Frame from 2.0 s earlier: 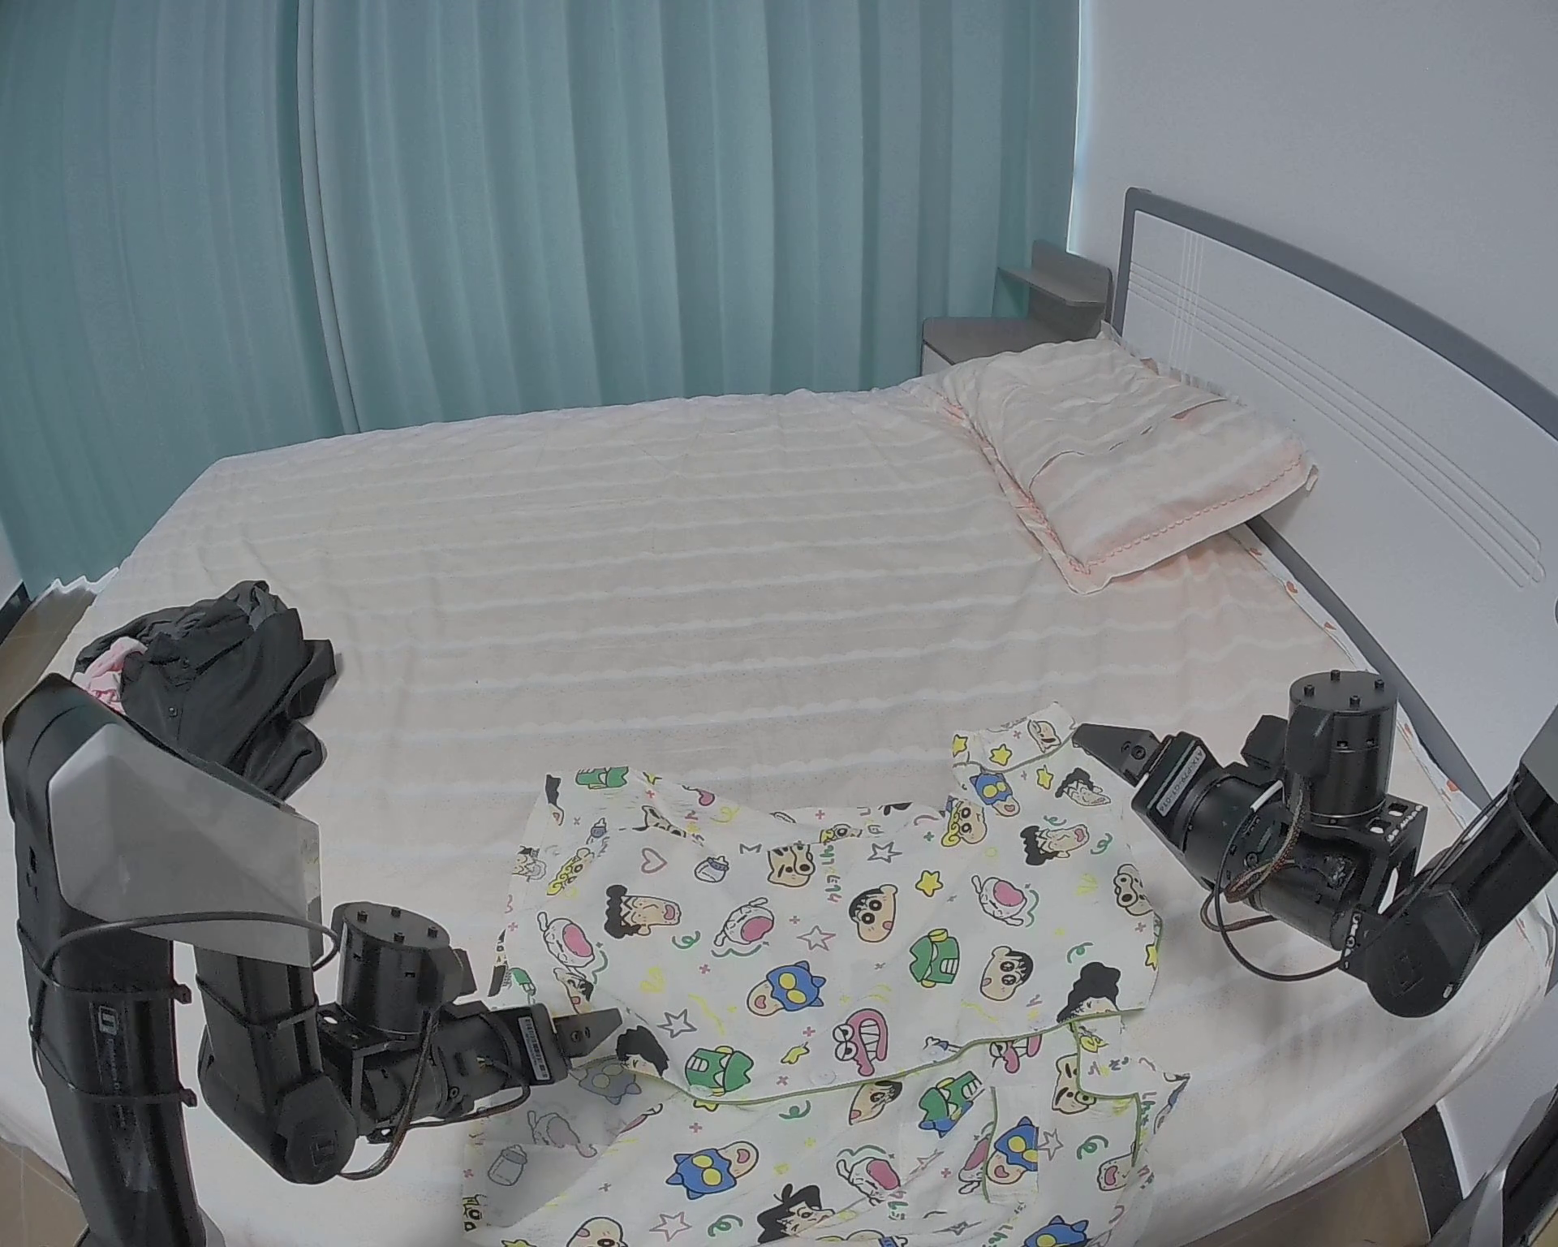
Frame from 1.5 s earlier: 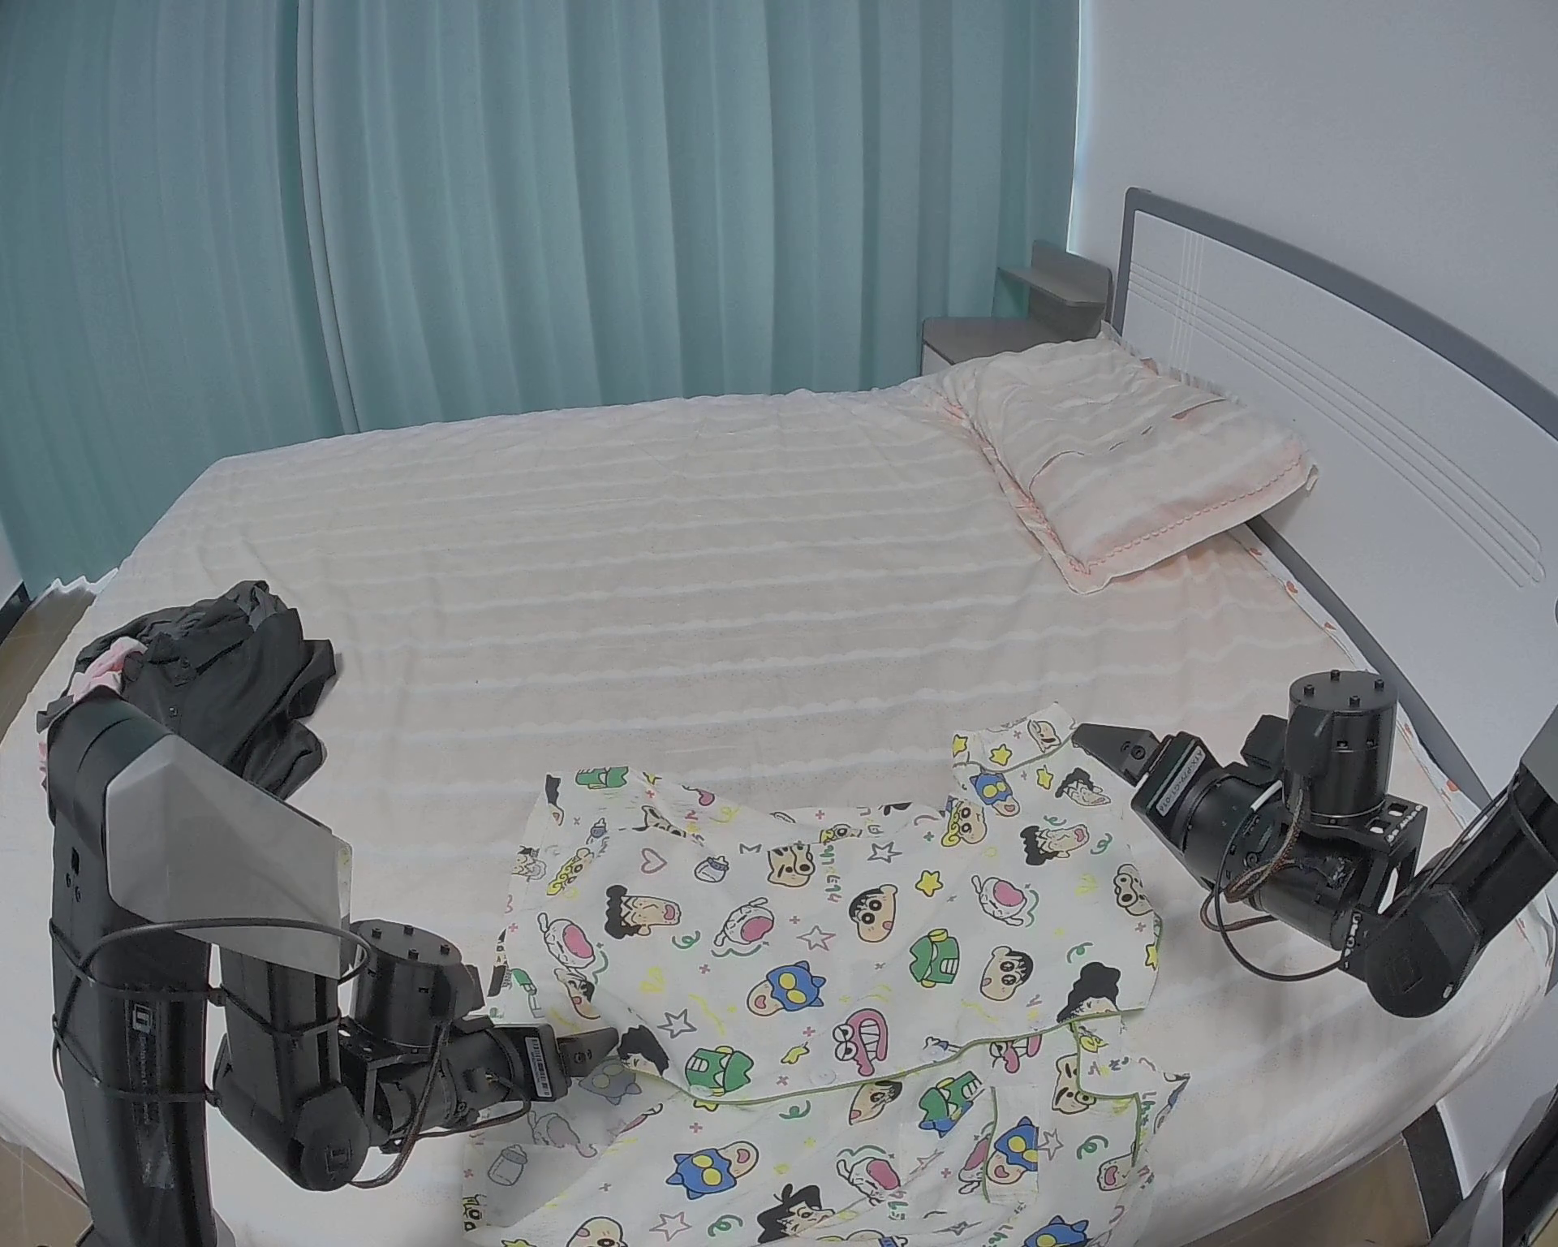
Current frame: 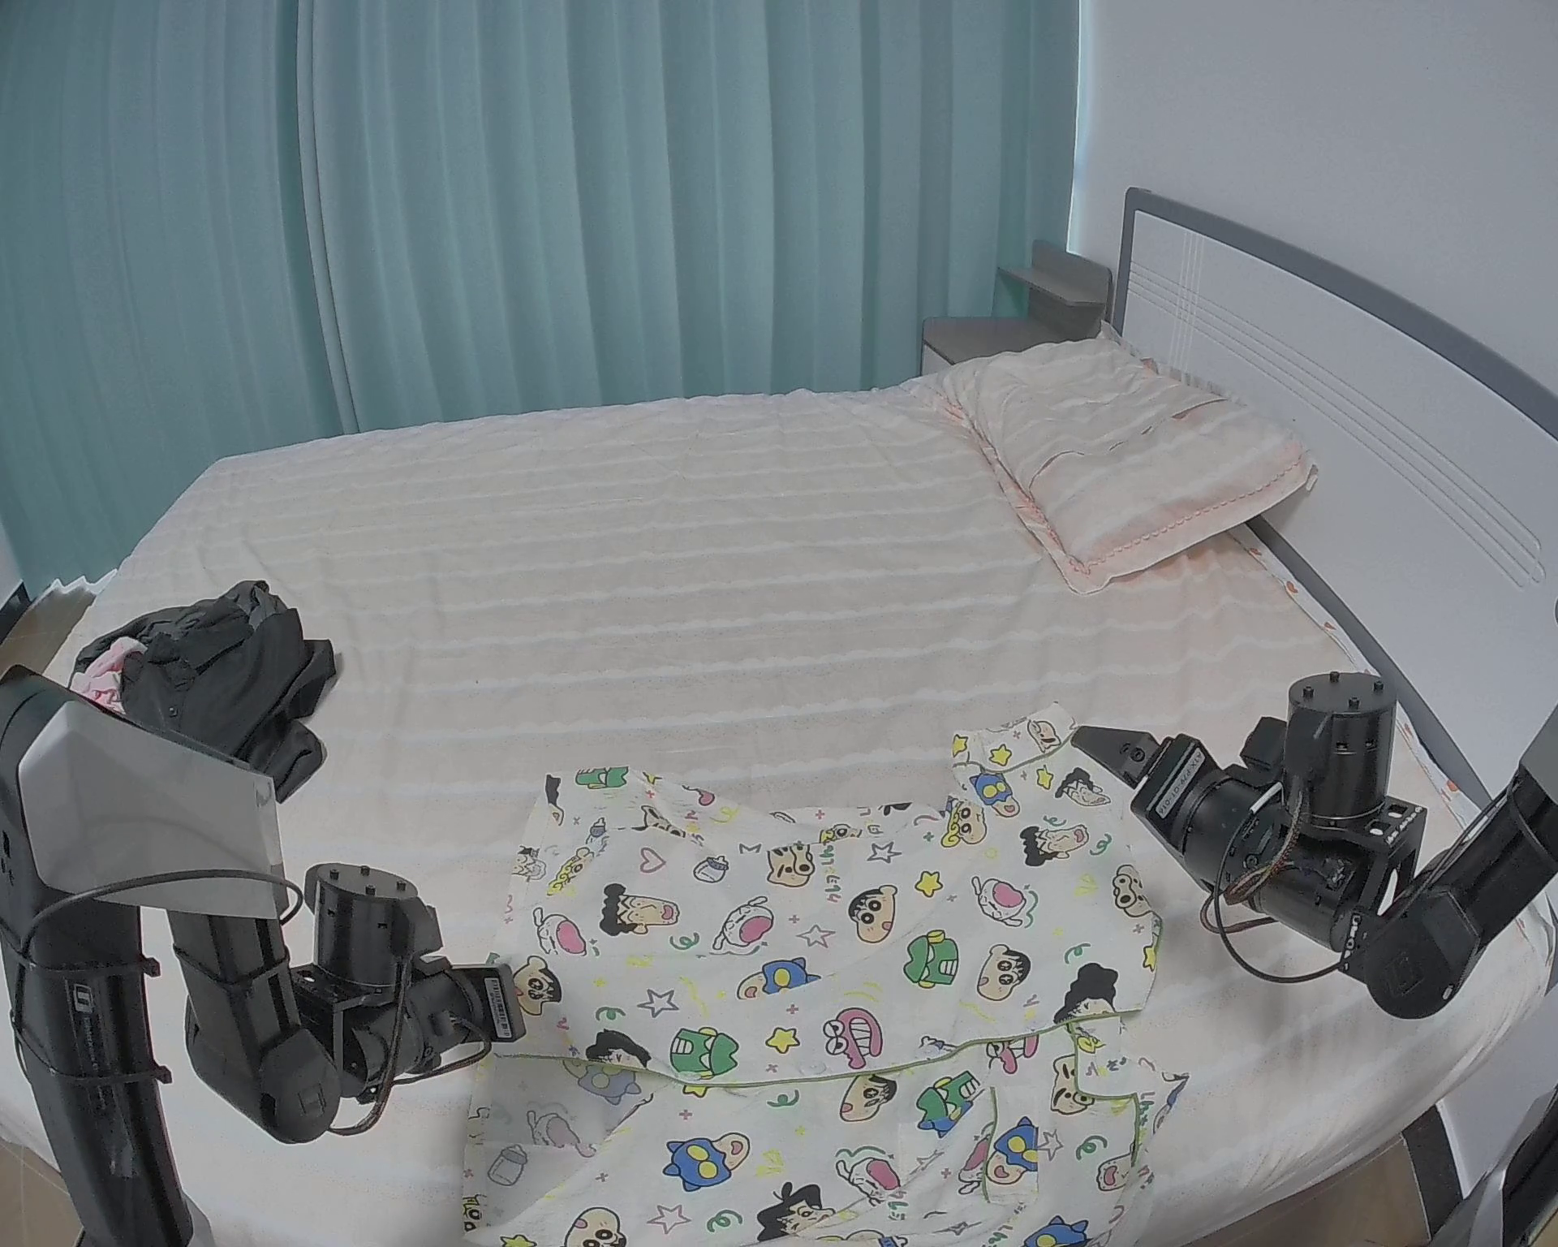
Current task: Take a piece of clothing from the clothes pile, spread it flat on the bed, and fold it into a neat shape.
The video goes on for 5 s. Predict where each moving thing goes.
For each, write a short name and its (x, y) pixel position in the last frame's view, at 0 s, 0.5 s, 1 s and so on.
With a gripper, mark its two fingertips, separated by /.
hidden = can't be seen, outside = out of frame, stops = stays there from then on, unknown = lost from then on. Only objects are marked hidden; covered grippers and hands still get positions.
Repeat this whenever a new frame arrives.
robot's left gripper: (500, 975)/(504, 975) (483, 1026)/(487, 1026) (429, 1037)/(533, 1026) (436, 905)/(516, 841) (507, 862)/(593, 815) (519, 868)/(607, 836) (512, 877)/(599, 847) (516, 866)/(602, 836) (503, 843)/(590, 810) (517, 877)/(602, 847) (527, 865)/(605, 834)
robot's right gripper: (1081, 738)/(1149, 814) (1082, 738)/(1150, 814) (1095, 734)/(1161, 810) (1126, 761)/(1188, 830) (1119, 775)/(1182, 841) (1115, 778)/(1179, 843) stops

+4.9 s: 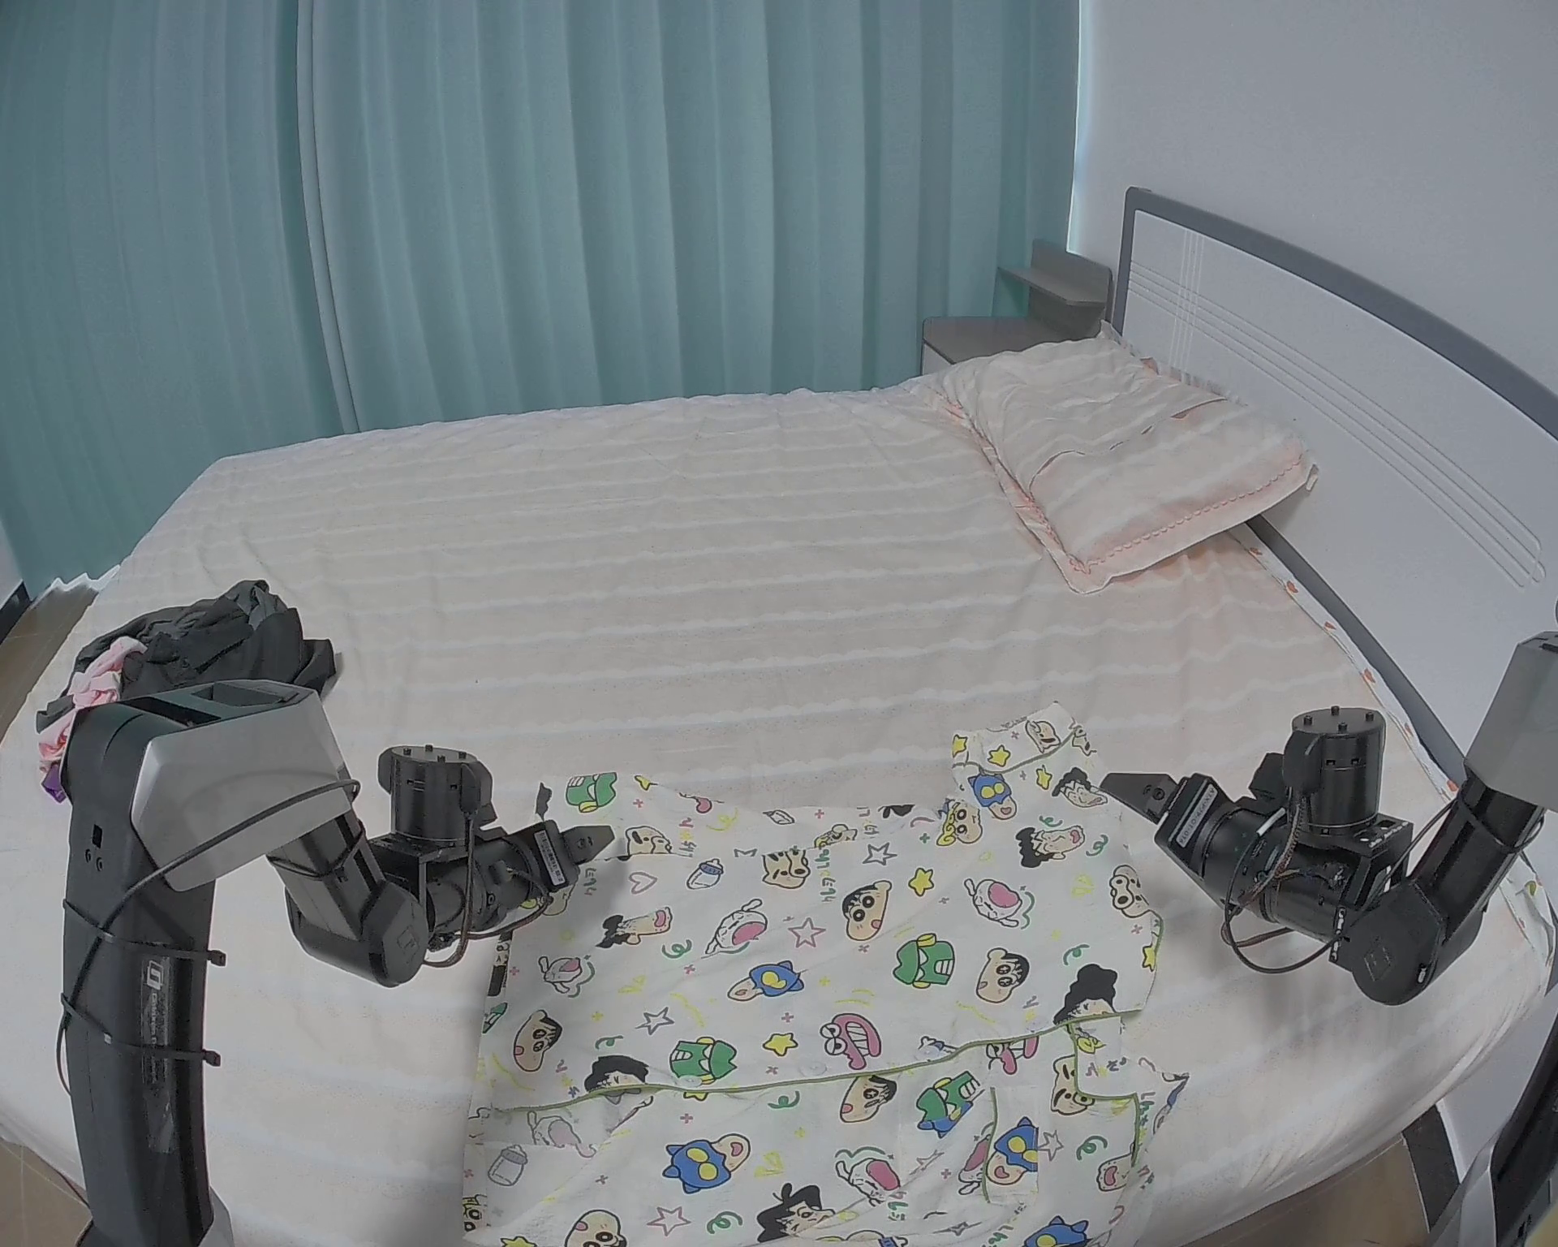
cartoon print pajama shirt: (830, 1018) (830, 1018) (828, 1013) (822, 1008) (817, 1003) (815, 1007) (815, 1010) (815, 1008) (816, 992) (820, 959) (829, 967)
robot's left gripper: (523, 868)/(606, 836) (554, 843)/(559, 841) (530, 776)/(534, 774) (507, 728)/(511, 726) (497, 726)/(501, 723) (485, 742)/(489, 740) (486, 750)/(490, 748) (486, 753)/(490, 751) (484, 738)/(488, 736) (479, 719)/(483, 717) (453, 731)/(507, 694)
robot's right gripper: (1108, 784)/(1173, 848) (1107, 786)/(1172, 850) (1112, 782)/(1176, 847) (1107, 744)/(1172, 807) (1078, 709)/(1150, 762) (1033, 742)/(1108, 783) (1009, 743)/(1081, 779) (1053, 769)/(1056, 772) (1085, 712)/(1088, 715) (1088, 659)/(1091, 662) (1081, 671)/(1100, 690)

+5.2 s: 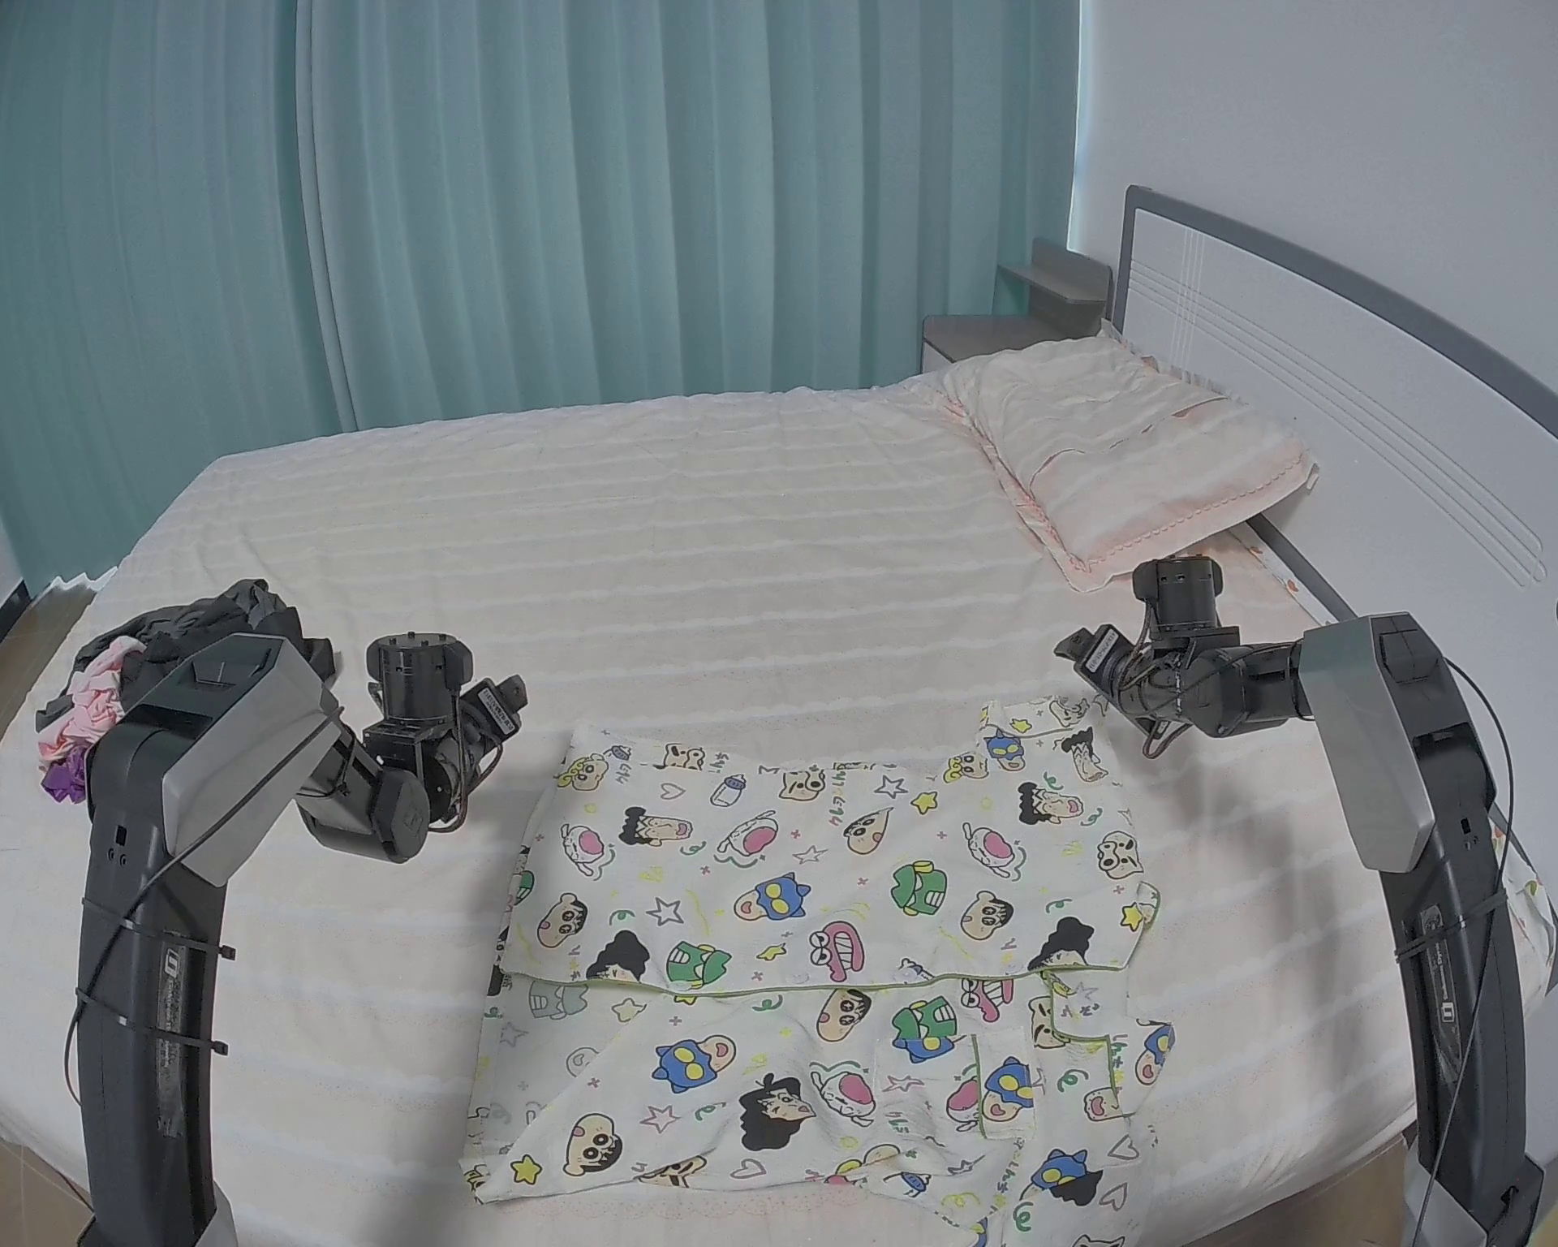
robot's left gripper: (438, 741)/(513, 688) (432, 764)/(507, 705) (439, 807)/(512, 735) (466, 902)/(536, 812) (474, 966)/(544, 876) (474, 971)/(544, 881) (474, 972)/(544, 883) (474, 975)/(545, 887) (475, 978)/(546, 890) stops
robot's right gripper: (1070, 652)/(1130, 708) (1114, 633)/(1177, 693) (1138, 742)/(1210, 790) (1128, 909)/(1204, 952) (1085, 938)/(1160, 980) (1076, 917)/(1154, 952) (1124, 935)/(1127, 936) (1126, 938)/(1131, 938) (1080, 871)/(1085, 871) (1035, 839)/(1040, 839) (1006, 823)/(1011, 823)

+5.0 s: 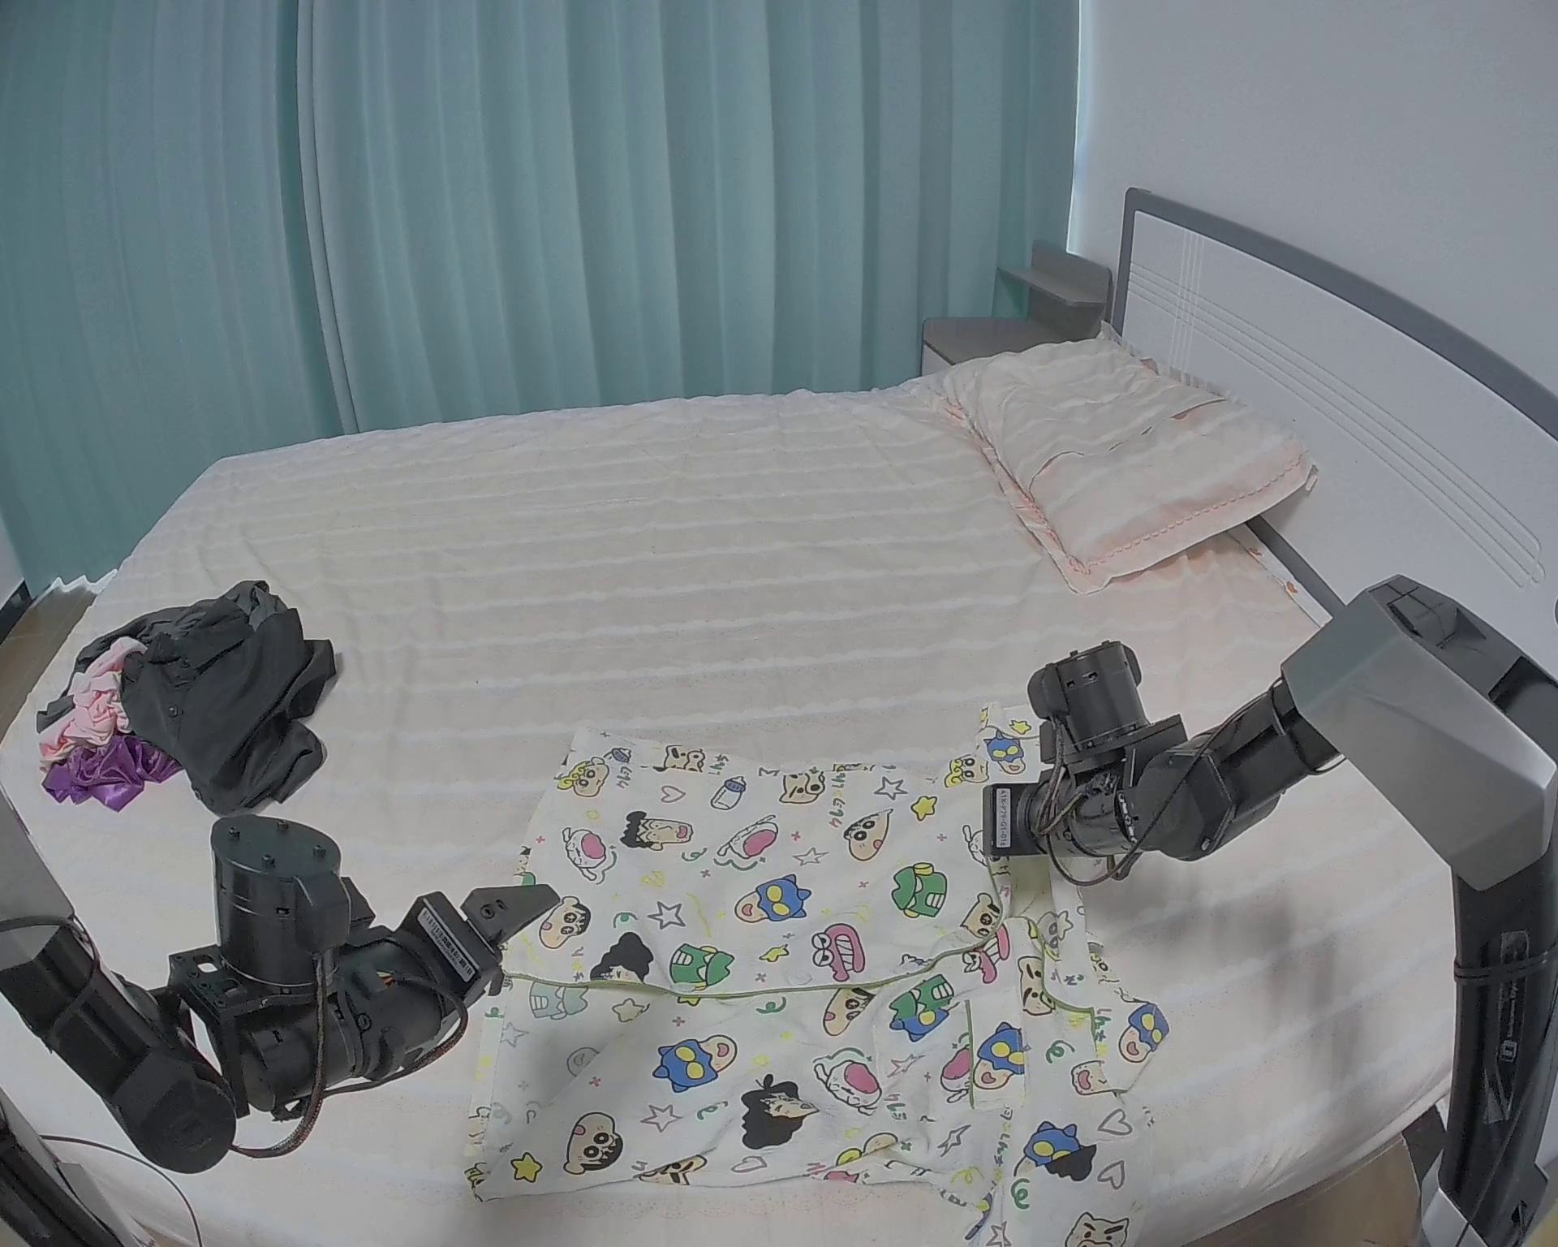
robot's left gripper: (478, 986)/(550, 899) (479, 989)/(552, 903) (478, 990)/(550, 904) (478, 991)/(551, 906) (479, 993)/(552, 907) (480, 994)/(553, 909) (489, 1005)/(564, 922) stops
robot's right gripper: (1006, 823)/(1011, 823) (936, 796)/(1038, 815) (968, 809)/(1072, 820) (919, 801)/(1025, 819) (934, 824)/(1033, 863) (945, 863)/(1051, 892) (1007, 890)/(1121, 907) (1124, 912)/(1228, 910) (1165, 922)/(1263, 909) (1091, 947)/(1193, 928) (1083, 954)/(1126, 946)

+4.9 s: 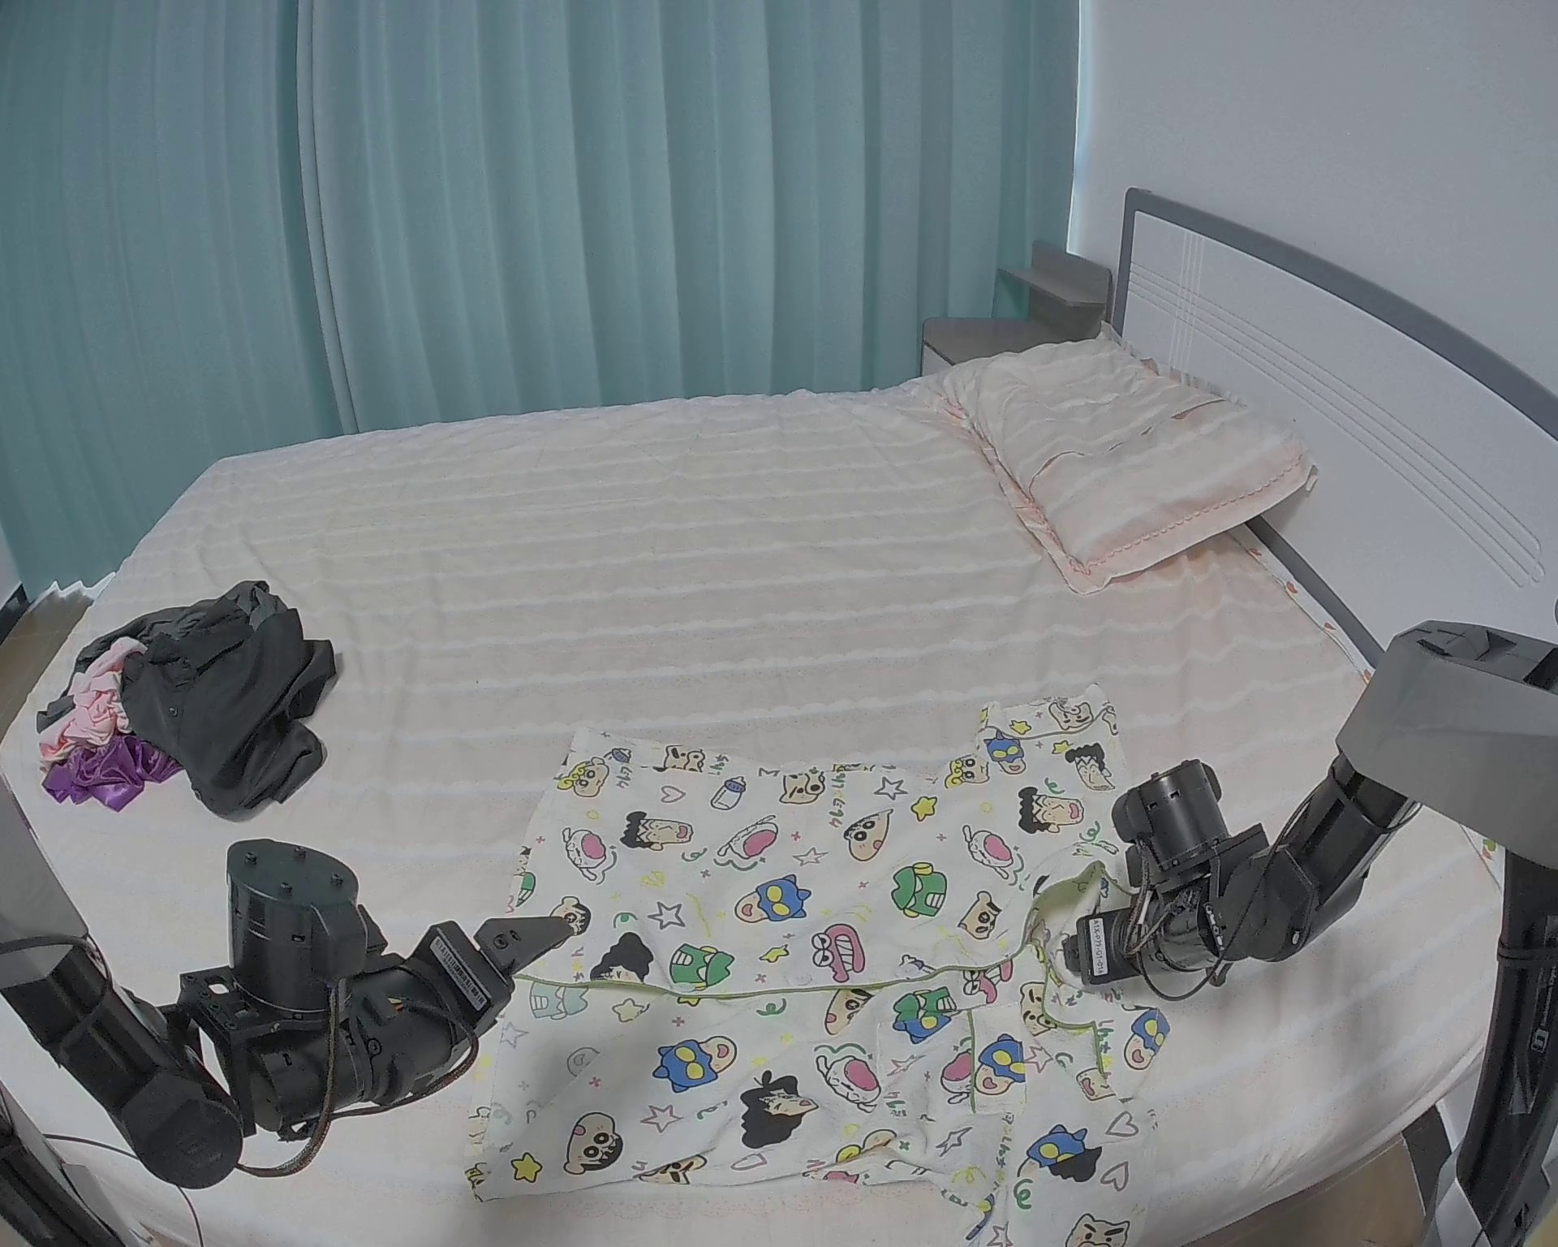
robot's right gripper: (1065, 954)/(1151, 938) (1102, 964)/(1106, 964) (1121, 899)/(1126, 899) (1054, 868)/(1059, 868) (1014, 918)/(1019, 918) (1088, 913)/(1092, 914) (1090, 929)/(1094, 928) (1024, 956)/(1029, 955) (986, 991)/(1050, 980) (1034, 906)/(1146, 903) (1108, 935)/(1211, 945)

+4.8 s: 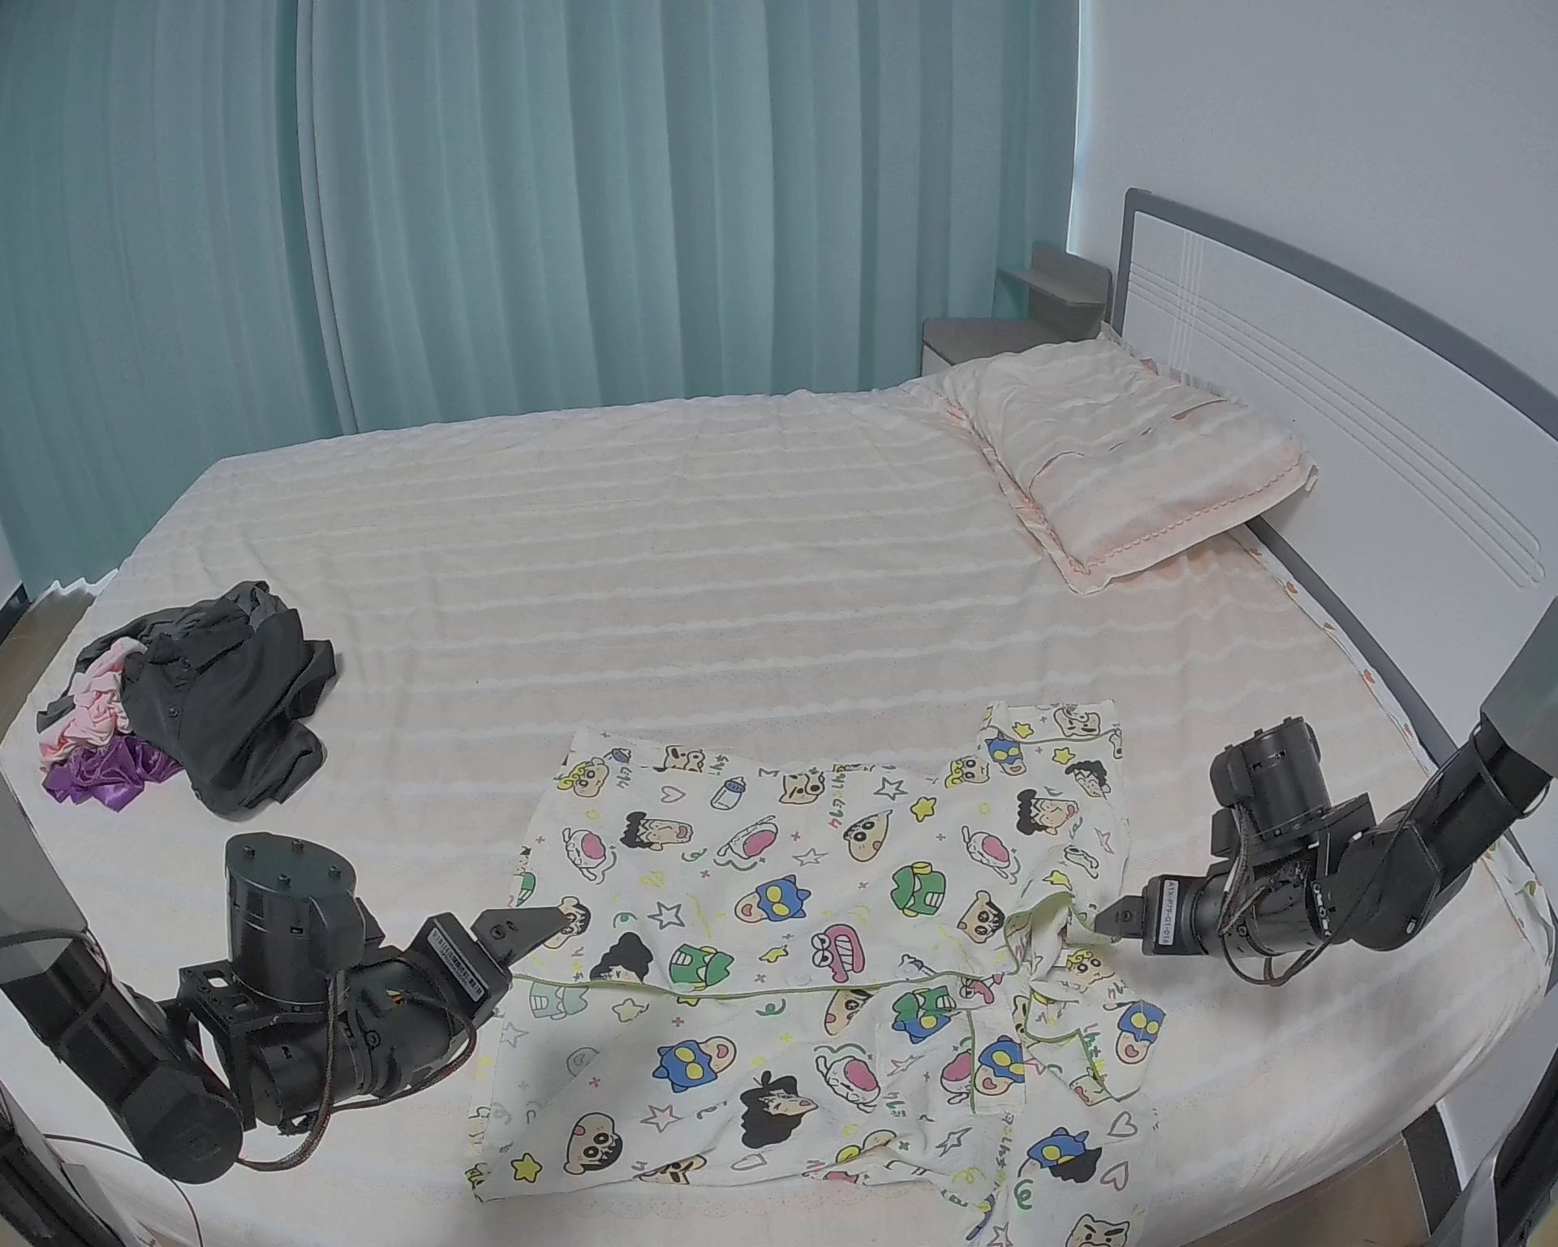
robot's right gripper: (1101, 924)/(1205, 929) (1108, 945)/(1206, 960) (1107, 975)/(1207, 979) (1054, 978)/(1157, 972) (1062, 1003)/(1088, 1000) (1099, 958)/(1106, 958) (1129, 907)/(1152, 910) (1095, 906)/(1187, 935) (1141, 900)/(1222, 938) (1174, 903)/(1252, 933) (1197, 919)/(1276, 937)

